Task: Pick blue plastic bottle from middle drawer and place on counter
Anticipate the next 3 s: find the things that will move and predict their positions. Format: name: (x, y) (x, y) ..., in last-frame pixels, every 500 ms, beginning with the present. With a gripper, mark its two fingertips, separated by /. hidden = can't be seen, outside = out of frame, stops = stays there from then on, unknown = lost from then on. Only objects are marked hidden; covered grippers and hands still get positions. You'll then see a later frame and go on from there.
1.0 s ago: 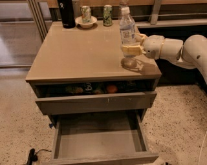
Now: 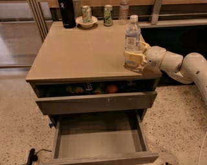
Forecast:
clear bottle with blue label: (132, 43) (135, 45) (136, 47) (136, 47) (136, 47) (135, 47) (134, 48)
robot gripper: (124, 54)/(133, 44) (126, 57)/(135, 47) (127, 59)/(136, 48) (127, 59)/(136, 48) (127, 59)/(136, 48) (126, 62)/(137, 46) (125, 69)/(141, 41)

